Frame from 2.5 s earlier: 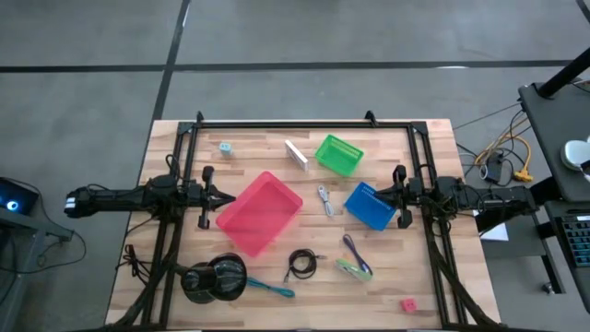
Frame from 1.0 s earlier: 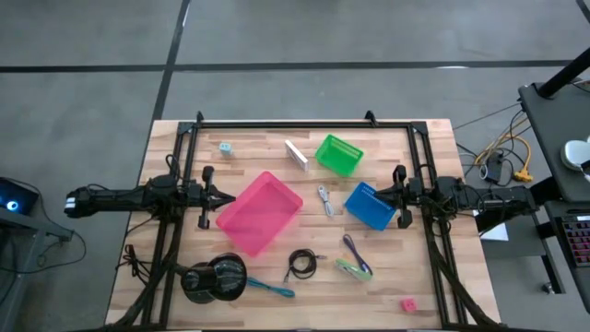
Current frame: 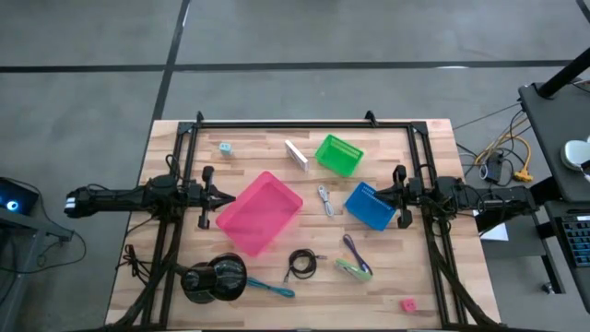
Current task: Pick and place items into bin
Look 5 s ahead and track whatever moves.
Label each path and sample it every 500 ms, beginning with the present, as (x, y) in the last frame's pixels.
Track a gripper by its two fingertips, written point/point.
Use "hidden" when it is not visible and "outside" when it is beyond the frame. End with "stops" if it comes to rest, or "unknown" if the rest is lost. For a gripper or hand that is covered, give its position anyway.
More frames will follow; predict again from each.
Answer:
robot's left gripper: (235, 199)/(235, 199) (235, 199)/(235, 199) (235, 199)/(235, 199) (234, 196)/(234, 196) (228, 190)/(228, 190) (227, 177)/(228, 186) (222, 174)/(222, 184) (225, 177)/(225, 187) (220, 174)/(220, 185) (222, 175)/(222, 185) (227, 178)/(227, 188)
robot's right gripper: (373, 195)/(373, 195) (373, 195)/(373, 195) (373, 195)/(373, 195) (374, 193)/(374, 193) (378, 193)/(378, 190) (379, 197)/(377, 185) (370, 196)/(367, 183) (363, 204)/(361, 191) (359, 230)/(358, 217) (354, 252)/(355, 238) (356, 259)/(360, 247)

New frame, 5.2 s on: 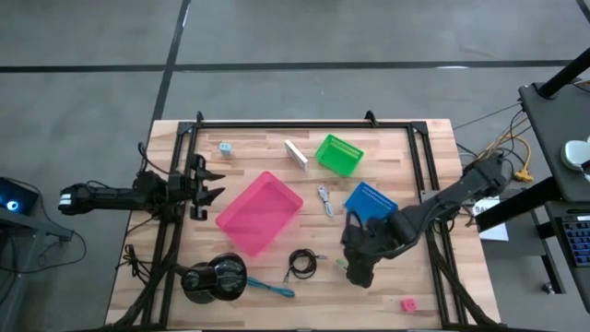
light green stapler: (354, 270) hidden hidden hidden hidden hidden hidden hidden hidden (350, 269) (342, 250)
robot's right gripper: (356, 265)/(361, 254) (356, 268)/(361, 257) (357, 269)/(361, 257) (357, 268)/(361, 256) (357, 271)/(360, 259) (355, 274)/(358, 261) (353, 276)/(357, 263) (357, 274)/(361, 261) (358, 273)/(359, 267) (356, 275)/(356, 274) (348, 251)/(348, 250)

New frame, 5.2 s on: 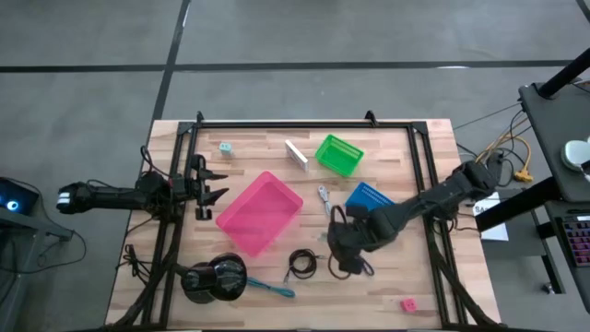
light green stapler: (337, 240) (336, 203) hidden hidden hidden hidden hidden (348, 142) (346, 139) (345, 143) (344, 146)
robot's right gripper: (342, 241)/(343, 240) (337, 210)/(337, 208) (338, 195)/(338, 193) (350, 191)/(351, 190) (359, 189)/(359, 187) (354, 173)/(355, 172) (352, 158)/(352, 156) (347, 147)/(348, 145) (348, 142)/(349, 140) (346, 148)/(347, 147) (348, 146)/(349, 145)

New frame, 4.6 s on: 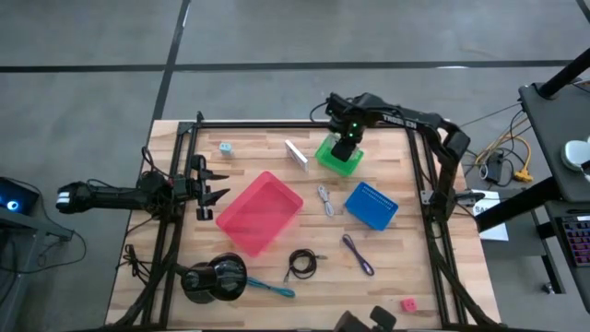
robot's right gripper: (346, 149)/(347, 148) (348, 146)/(349, 145) (345, 150)/(346, 149) (344, 150)/(345, 149) (347, 154)/(347, 153) (346, 154)/(347, 153) (345, 156)/(348, 151) (344, 154)/(348, 148) (344, 151)/(348, 146) (341, 149)/(345, 144) (333, 158)/(337, 153)

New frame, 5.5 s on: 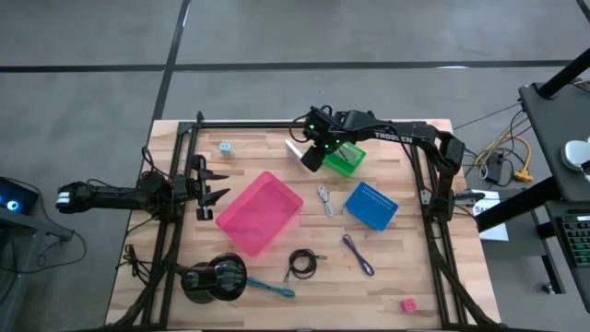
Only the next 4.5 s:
white stapler: (296, 155) (296, 155) (296, 155) (296, 155) (296, 155) (295, 157) (302, 153) (310, 148) (318, 147) (328, 147)
robot's right gripper: (311, 156)/(314, 152) (302, 159)/(306, 152) (300, 162)/(305, 155) (300, 166)/(305, 158) (301, 165)/(304, 160) (302, 163)/(303, 161) (305, 158)/(306, 157) (317, 155)/(318, 153) (330, 157)/(331, 156) (340, 155)/(341, 153)

